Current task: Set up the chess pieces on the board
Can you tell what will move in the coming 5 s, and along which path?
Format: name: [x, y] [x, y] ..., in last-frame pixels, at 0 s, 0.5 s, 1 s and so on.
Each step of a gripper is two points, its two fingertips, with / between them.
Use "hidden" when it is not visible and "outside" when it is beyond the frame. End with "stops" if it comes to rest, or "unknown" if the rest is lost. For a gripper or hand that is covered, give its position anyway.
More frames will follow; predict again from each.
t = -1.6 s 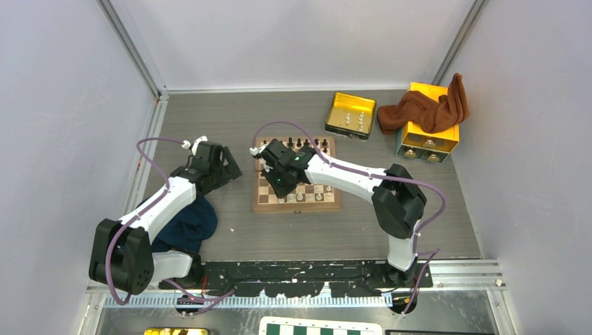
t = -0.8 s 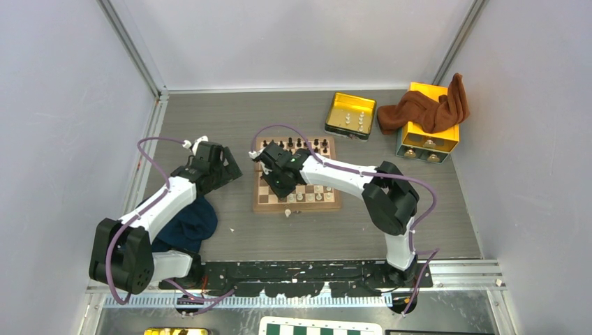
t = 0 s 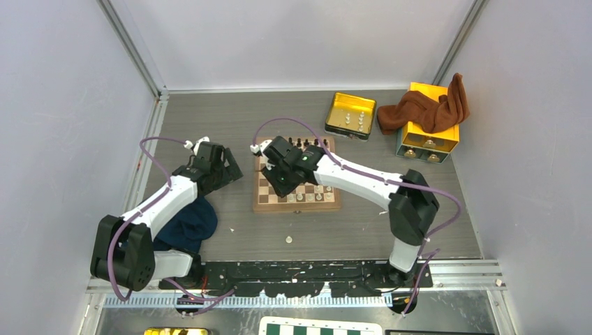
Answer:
white chess piece: [289, 240] [289, 240] [289, 240] [289, 240] [289, 240] [289, 240] [289, 240] [288, 239] [282, 227] [283, 206] [282, 201]
robot's left gripper: [215, 186]/[238, 174] [219, 191]/[241, 180] [220, 194]/[243, 184] [220, 195]/[243, 186] [219, 195]/[243, 186] [219, 195]/[243, 186] [219, 197]/[242, 187] [219, 197]/[242, 187] [218, 196]/[242, 186] stops
robot's right gripper: [278, 194]/[282, 190] [294, 225]/[300, 218] [288, 236]/[297, 226] [285, 239]/[293, 229] [285, 238]/[291, 232] [286, 238]/[290, 234] [286, 238]/[288, 236] [287, 238]/[288, 236] [278, 224]/[279, 222] [280, 202]/[281, 201] [280, 199]/[281, 198]

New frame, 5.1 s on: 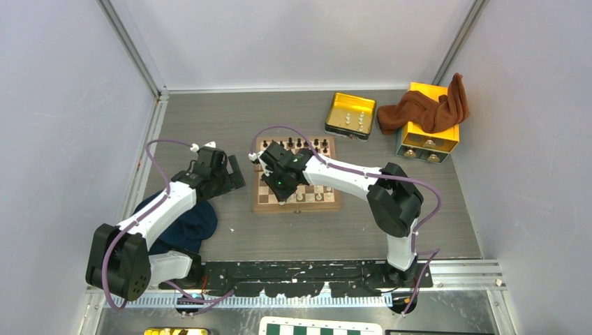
robot's right gripper: [280, 199]/[281, 197] [280, 196]/[282, 194] [279, 196]/[282, 194] [278, 197]/[283, 193] [276, 194]/[282, 189] [276, 178]/[283, 173] [278, 175]/[285, 171] [278, 176]/[283, 173] [280, 178]/[281, 177] [281, 176]/[282, 176] [273, 188]/[274, 187]

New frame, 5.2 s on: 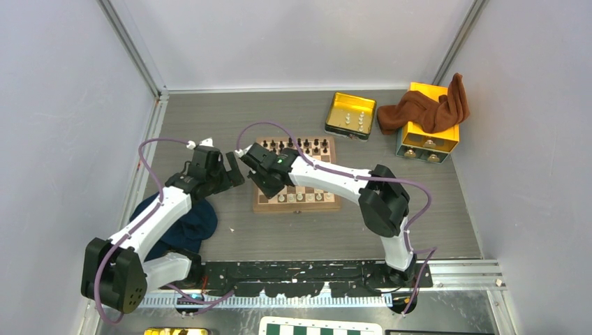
robot's left gripper: [219, 187]/[243, 178] [218, 188]/[242, 179] [218, 188]/[242, 179] [218, 188]/[242, 179] [218, 188]/[242, 180] [216, 189]/[241, 181] [216, 190]/[240, 182] [215, 188]/[240, 179] [229, 174]/[253, 168] [249, 169]/[273, 169] [260, 169]/[283, 170]
robot's right gripper: [270, 193]/[271, 192] [272, 196]/[274, 195] [272, 198]/[274, 197] [272, 197]/[274, 196] [273, 199]/[274, 198] [272, 201]/[276, 197] [271, 201]/[277, 196] [268, 191]/[274, 186] [291, 160]/[301, 156] [302, 164]/[311, 160] [305, 163]/[315, 160]

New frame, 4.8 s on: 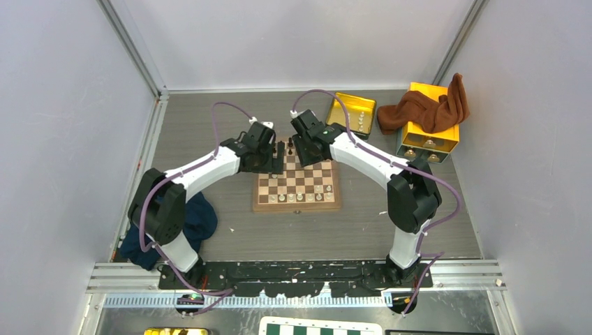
white chess piece: [274, 175] [274, 175] [274, 175] [274, 175] [274, 175] [274, 175] [274, 175] [273, 175] [272, 175] [267, 178] [262, 184]
robot's left gripper: [258, 169]/[281, 171] [263, 170]/[283, 172] [268, 168]/[283, 170] [269, 170]/[281, 172] [271, 172]/[280, 173] [272, 173]/[279, 173] [274, 171]/[278, 171] [274, 171]/[277, 171] [273, 171]/[275, 171] [267, 171]/[270, 172] [260, 180]/[262, 180]
robot's right gripper: [305, 163]/[314, 160] [307, 164]/[316, 162] [312, 163]/[321, 161] [322, 160]/[329, 159] stops

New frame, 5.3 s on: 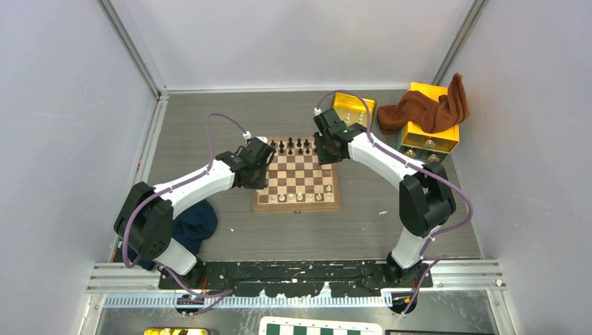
robot's left gripper: [258, 185]/[261, 185] [261, 190]/[264, 190] [262, 192]/[265, 193] [262, 194]/[265, 194] [261, 194]/[266, 194] [259, 194]/[267, 194] [260, 177]/[272, 178] [257, 172]/[275, 174] [249, 165]/[272, 167] [246, 164]/[269, 165] [244, 167]/[266, 168]
robot's right gripper: [322, 162]/[328, 162] [322, 162]/[328, 162] [322, 163]/[328, 162] [322, 163]/[328, 162] [322, 163]/[328, 162] [322, 163]/[327, 162] [320, 169]/[326, 168] [325, 137]/[334, 137] [346, 114]/[358, 115] stops

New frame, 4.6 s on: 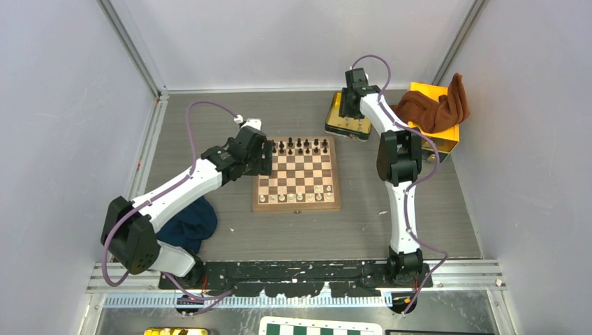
robot's left gripper: [245, 166]/[268, 167] [243, 167]/[266, 168] [242, 166]/[264, 167] [242, 167]/[264, 168] [242, 168]/[264, 169] [241, 168]/[263, 169] [240, 167]/[262, 168] [238, 167]/[263, 167] [236, 166]/[262, 166] stops
robot's right gripper: [344, 116]/[354, 118] [345, 119]/[354, 120] [346, 119]/[351, 120] [348, 119]/[350, 119] [349, 119]/[350, 119] [350, 115]/[352, 115] [337, 122]/[339, 122] [316, 155]/[318, 155] [311, 175]/[313, 175] [307, 180]/[308, 179] [307, 186]/[309, 185]

